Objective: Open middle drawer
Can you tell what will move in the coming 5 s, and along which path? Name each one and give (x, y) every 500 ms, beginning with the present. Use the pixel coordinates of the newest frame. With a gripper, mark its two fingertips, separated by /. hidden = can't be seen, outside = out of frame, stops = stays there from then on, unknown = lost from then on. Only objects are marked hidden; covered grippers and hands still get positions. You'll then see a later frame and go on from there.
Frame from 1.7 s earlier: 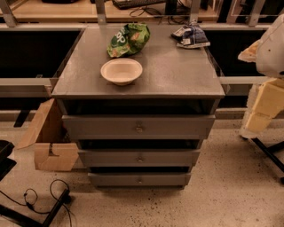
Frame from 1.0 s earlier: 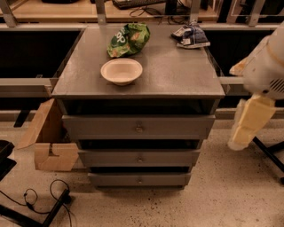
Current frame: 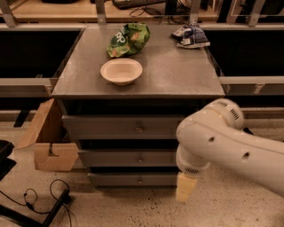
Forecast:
robot gripper: (181, 201)/(183, 150) (176, 210)/(178, 159) (172, 219)/(174, 169) (170, 220)/(174, 174) (170, 213)/(174, 169) (169, 201)/(172, 159) (169, 192)/(171, 153) (168, 184)/(170, 149) (168, 175)/(168, 150) (170, 168)/(170, 154) (171, 166)/(171, 157)

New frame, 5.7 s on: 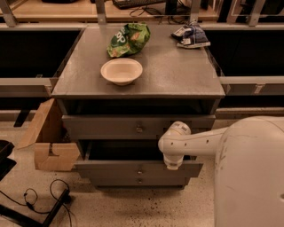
gray middle drawer: (139, 161) (139, 161) (139, 161) (139, 161) (139, 162) (139, 163) (139, 165) (139, 167) stops
robot gripper: (172, 167)/(171, 160) (172, 168)/(171, 159) (171, 177)/(171, 155) (170, 186)/(171, 151) (172, 191)/(173, 156) (174, 191)/(174, 163) (175, 181)/(175, 168) (176, 181)/(176, 172) (176, 182)/(176, 174) (176, 183)/(176, 174) (175, 184)/(175, 173)

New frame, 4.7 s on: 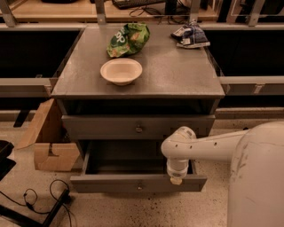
gray middle drawer: (139, 168) (139, 168) (139, 168) (139, 169) (139, 170) (139, 172) (139, 175) stops
robot gripper: (176, 183)/(176, 174) (175, 188)/(175, 171) (173, 200)/(174, 162) (175, 206)/(177, 167) (176, 211)/(178, 175) (178, 200)/(179, 181) (179, 198)/(179, 188) (180, 201)/(180, 190) (179, 202)/(179, 191) (179, 205)/(179, 190) (178, 212)/(179, 186)

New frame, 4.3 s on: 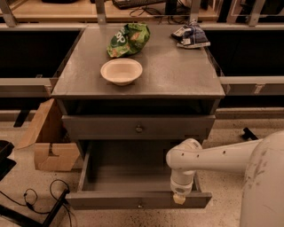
robot gripper: (179, 203)/(179, 192) (178, 209)/(179, 188) (177, 216)/(179, 184) (177, 220)/(179, 184) (178, 219)/(180, 190) (179, 218)/(180, 195) (180, 214)/(180, 196) (180, 211)/(180, 196) (180, 210)/(180, 196) (180, 212)/(180, 195) (178, 221)/(180, 191)

